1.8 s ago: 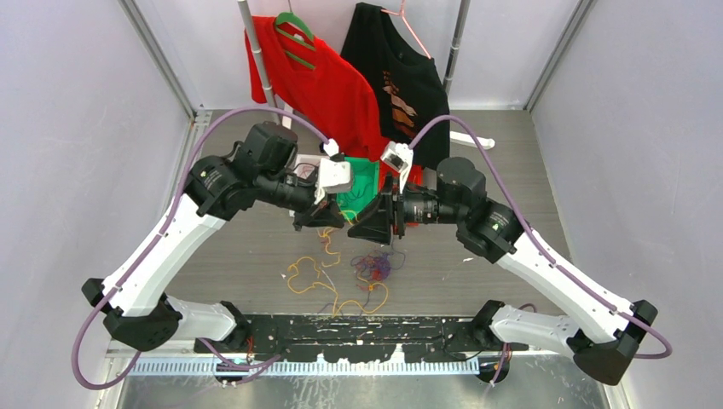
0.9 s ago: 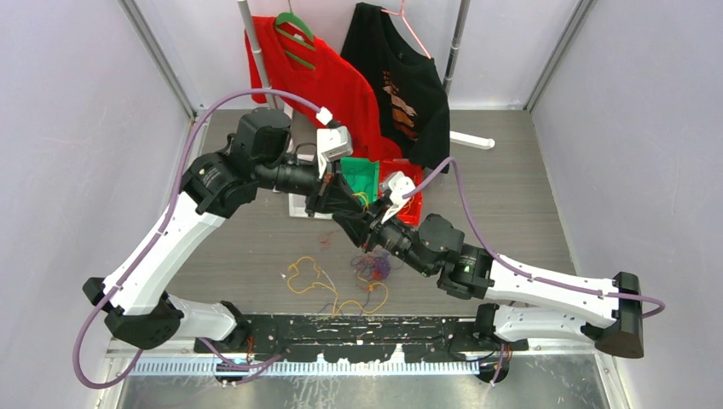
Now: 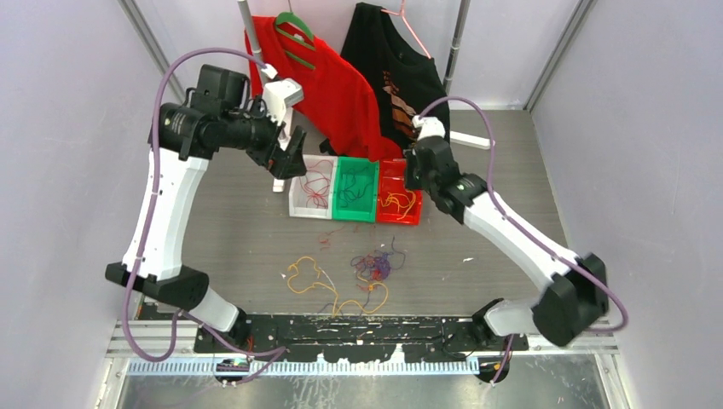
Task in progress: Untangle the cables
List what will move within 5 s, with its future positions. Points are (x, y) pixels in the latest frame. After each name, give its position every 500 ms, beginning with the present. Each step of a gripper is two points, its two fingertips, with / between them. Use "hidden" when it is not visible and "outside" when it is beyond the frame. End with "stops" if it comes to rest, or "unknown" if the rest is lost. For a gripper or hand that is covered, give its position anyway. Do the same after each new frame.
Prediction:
yellow cable: (396, 202) (396, 197) (396, 200) (397, 203) (398, 200) (397, 200) (395, 200) (394, 195) (395, 192) (398, 188) (401, 185)
robot's left gripper: (281, 148)/(306, 171) (258, 157)/(286, 175) (258, 162)/(285, 180) (257, 160)/(284, 180) (258, 160)/(285, 180) (258, 161)/(285, 181) (260, 175)/(282, 198) (260, 181)/(282, 204) (259, 182)/(280, 206) (259, 186)/(280, 210) (270, 208)/(289, 229)
robot's right gripper: (406, 173)/(406, 173) (394, 168)/(394, 169) (396, 184)/(396, 184) (390, 188)/(401, 185) (386, 174)/(399, 171) (393, 176)/(400, 175) (388, 201)/(404, 199) (398, 215)/(399, 215) (394, 196)/(394, 196) (392, 198)/(398, 196) (370, 192)/(397, 184)

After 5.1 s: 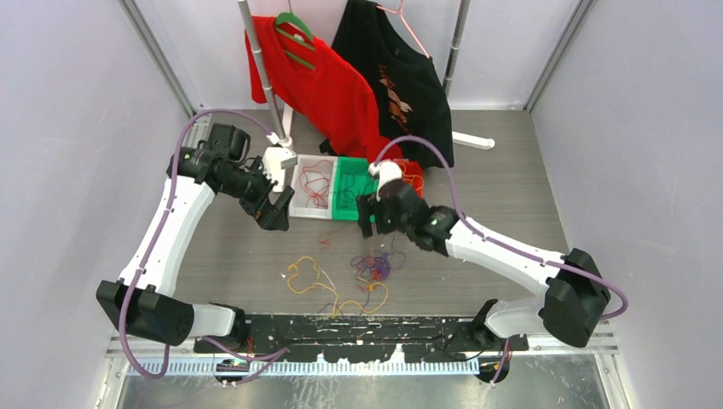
thin red cable: (342, 243) (342, 243) (343, 245) (340, 246) (330, 236) (320, 223) (315, 206) (312, 193) (313, 190) (313, 194) (317, 194)
robot's left gripper: (270, 205)/(288, 227) (267, 201)/(286, 225) (268, 196)/(285, 227) (290, 201)/(299, 237) (298, 203)/(308, 238) (256, 179)/(279, 201) (234, 181)/(259, 188) (237, 179)/(261, 187) stops
robot's right gripper: (361, 221)/(387, 211) (368, 245)/(381, 240) (361, 238)/(361, 238) (340, 231)/(340, 231) (326, 218)/(326, 218) (311, 194)/(311, 194) (306, 173)/(306, 173) (317, 155)/(318, 155) (318, 161)/(318, 161) (313, 185)/(313, 184) (307, 184)/(321, 176)

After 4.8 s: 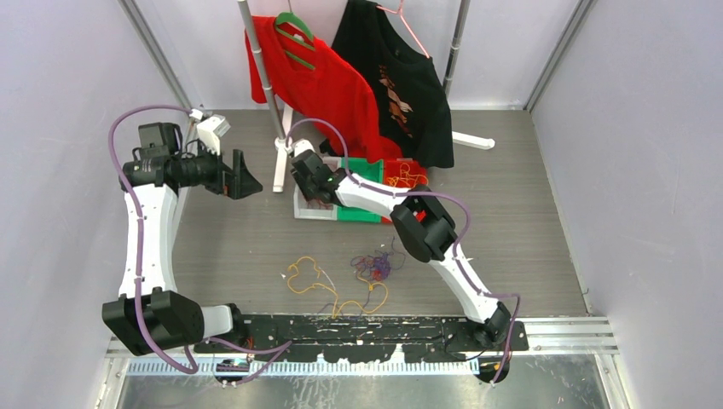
yellow cable: (334, 288) (334, 288) (334, 288) (334, 288) (334, 288) (334, 288) (334, 288) (334, 288) (334, 288) (331, 280) (320, 257)
robot's left gripper: (238, 177)/(262, 186) (236, 172)/(260, 182) (240, 184)/(262, 197) (246, 195)/(264, 209) (248, 195)/(266, 210) (249, 196)/(266, 211) (278, 220)/(289, 241) (315, 268)/(314, 290) (328, 284)/(325, 298) (314, 251)/(314, 252) (308, 222)/(308, 223)
robot's right gripper: (309, 189)/(320, 182) (305, 168)/(317, 162) (337, 177)/(362, 166) (400, 182)/(419, 180) (414, 180)/(423, 180) (404, 189)/(413, 188) (373, 209)/(396, 203) (395, 240)/(412, 238) (410, 237)/(420, 237) (403, 232)/(417, 232) (367, 224)/(390, 212)

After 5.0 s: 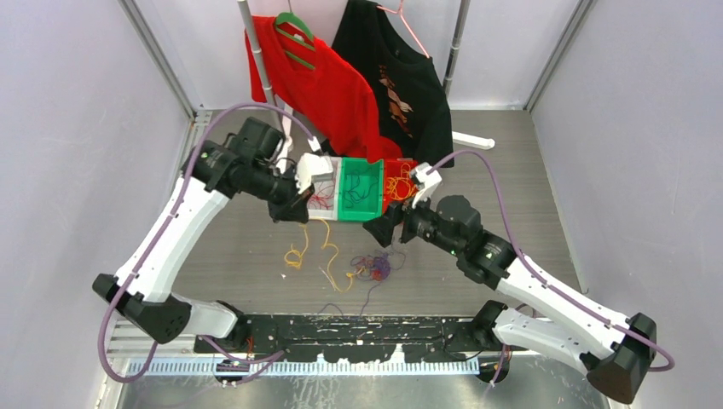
yellow cable: (320, 255) (306, 224) (314, 221) (322, 219) (343, 212) (403, 168) (402, 174) (401, 183) (402, 187) stops
robot's left gripper: (308, 219)/(308, 220) (295, 191)/(296, 193) (296, 185)/(296, 186) (307, 185)/(307, 186) (289, 168)/(312, 199) (283, 174)/(306, 207) (282, 177)/(304, 211) stops
robot's right gripper: (365, 223)/(388, 210) (333, 227)/(351, 205) (311, 226)/(326, 201) (295, 219)/(305, 205) (339, 180)/(339, 179) (396, 144)/(396, 144) (400, 153)/(400, 153) (398, 176)/(398, 176) (394, 175)/(409, 171) (397, 171)/(401, 170) (392, 192)/(416, 188)

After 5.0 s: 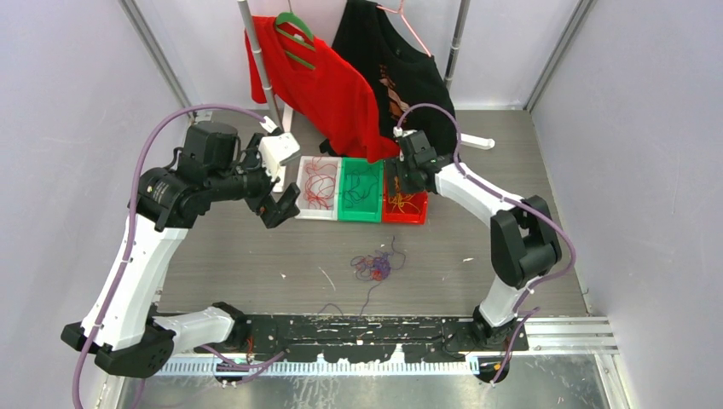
purple cable: (375, 270) (375, 270) (375, 270) (375, 270) (375, 270) (373, 270) (364, 268) (336, 247) (327, 233) (328, 237) (335, 238)
thin red cable: (374, 271) (374, 271) (374, 271) (374, 271) (374, 271) (374, 271) (363, 263) (334, 240) (326, 228) (327, 232) (337, 234)
robot's left gripper: (278, 176)/(300, 210) (278, 176)/(300, 210) (276, 175)/(298, 209) (278, 185)/(298, 217) (278, 198)/(297, 228) (285, 224)/(299, 249) (286, 224)/(299, 248) (301, 223)/(311, 240) (306, 220)/(317, 240) (309, 218)/(313, 226) (304, 216)/(304, 217)
robot's right gripper: (392, 192)/(417, 188) (389, 181)/(410, 179) (397, 181)/(397, 181) (397, 189)/(410, 187) (385, 178)/(419, 178) (372, 261)/(394, 254) (373, 256)/(375, 255) (338, 234)/(340, 234) (331, 221)/(333, 221) (325, 227)/(327, 227) (338, 227)/(339, 228)

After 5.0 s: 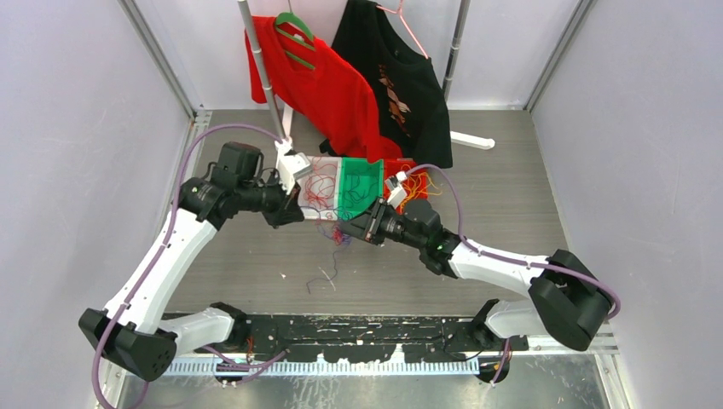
purple cable: (336, 238) (338, 236) (337, 232) (334, 232) (333, 234) (329, 240) (328, 242) (322, 246) (309, 256) (303, 255) (303, 255)
thin red cable: (338, 234) (340, 231) (334, 225) (329, 225) (327, 230) (323, 238) (319, 238) (314, 234) (306, 228) (305, 220) (304, 215)
robot's left gripper: (303, 216)/(304, 217) (297, 212)/(298, 213) (302, 245)/(302, 269) (278, 214)/(287, 241) (301, 214)/(307, 235) (309, 217)/(312, 233) (306, 221)/(308, 229) (298, 217)/(299, 217) (288, 208)/(288, 209) (290, 203)/(290, 204) (284, 199)/(285, 200)
robot's right gripper: (338, 227)/(339, 228) (343, 228)/(345, 229) (333, 203)/(335, 203) (332, 212)/(332, 211) (328, 223)/(328, 222) (321, 229)/(321, 227) (321, 229)/(321, 227) (329, 230)/(330, 223) (338, 223)/(351, 208) (301, 240)/(313, 215) (326, 233)/(330, 226)

